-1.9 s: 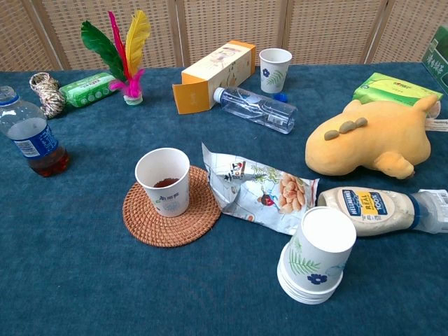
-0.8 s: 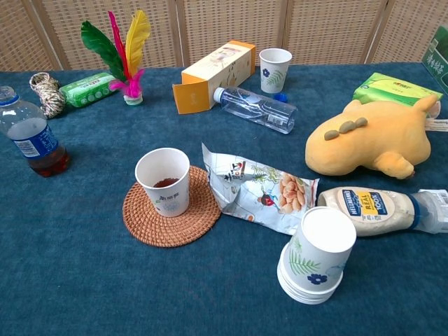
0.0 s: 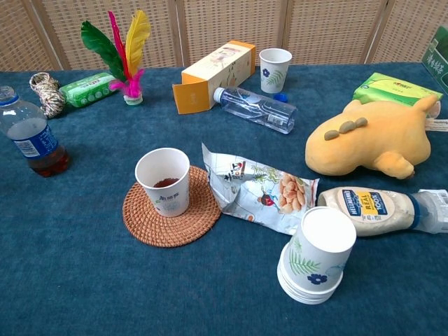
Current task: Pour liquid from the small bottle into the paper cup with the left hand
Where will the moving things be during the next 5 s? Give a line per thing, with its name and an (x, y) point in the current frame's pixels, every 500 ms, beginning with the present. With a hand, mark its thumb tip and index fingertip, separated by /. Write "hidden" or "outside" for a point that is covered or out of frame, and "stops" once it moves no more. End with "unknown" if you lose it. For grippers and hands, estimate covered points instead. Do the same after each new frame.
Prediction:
small cola bottle with blue label: (31, 134) (31, 134) (31, 134) (31, 134) (31, 134) (34, 133) (33, 128) (19, 120) (21, 111) (49, 109) (80, 113)
left robot hand: outside (0, 154)/(9, 87) (15, 156)/(28, 91) (25, 159)/(40, 94) (37, 157)/(49, 94) (45, 147)/(58, 98) (46, 140)/(57, 109) (30, 133)/(45, 105) (29, 129)/(52, 100) (53, 130)/(81, 103) (81, 136)/(113, 108)

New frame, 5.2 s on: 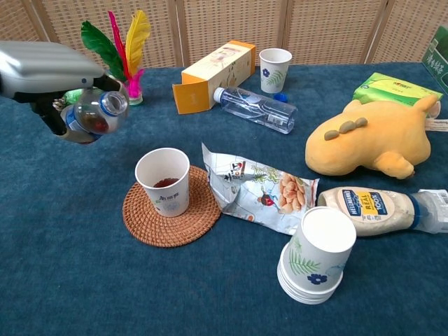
small cola bottle with blue label: (92, 116) (113, 123) (122, 123) (123, 124) (120, 123) (119, 119) (122, 116) (125, 116) (125, 117) (118, 122) (97, 115)
left robot hand: (92, 139)/(126, 111) (111, 145)/(146, 120) (115, 143)/(153, 123) (115, 141)/(154, 125) (111, 138)/(151, 126) (109, 132)/(149, 122) (112, 126)/(151, 118) (114, 125)/(153, 118) (115, 127)/(154, 118) (112, 136)/(150, 121) (97, 138)/(129, 113)

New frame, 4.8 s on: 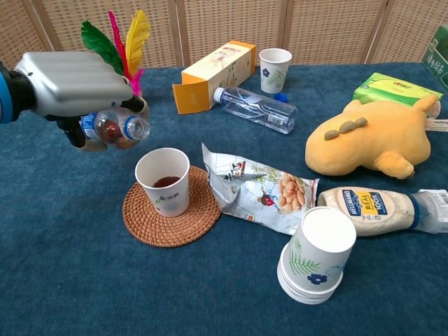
small cola bottle with blue label: (109, 126) (79, 99) (18, 74) (10, 73) (32, 86) (49, 99) (62, 109) (65, 113) (61, 113) (56, 114) (55, 114)
left robot hand: (106, 147)/(143, 124) (83, 125)/(109, 96) (29, 90)/(47, 61) (19, 78)/(27, 52) (44, 92)/(49, 69) (63, 106)/(66, 84) (76, 116)/(80, 94) (79, 121)/(83, 91) (74, 123)/(74, 82) (71, 126)/(66, 78) (73, 134)/(63, 79)

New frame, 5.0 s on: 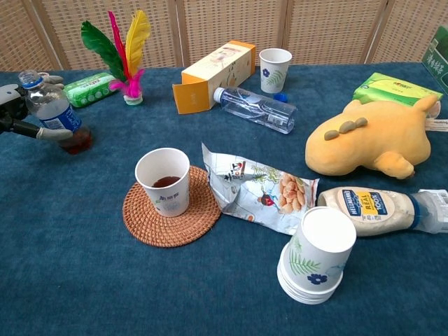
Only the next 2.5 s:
left robot hand: (73, 134)/(63, 79) (61, 136)/(52, 81) (33, 141)/(29, 79) outside outside outside

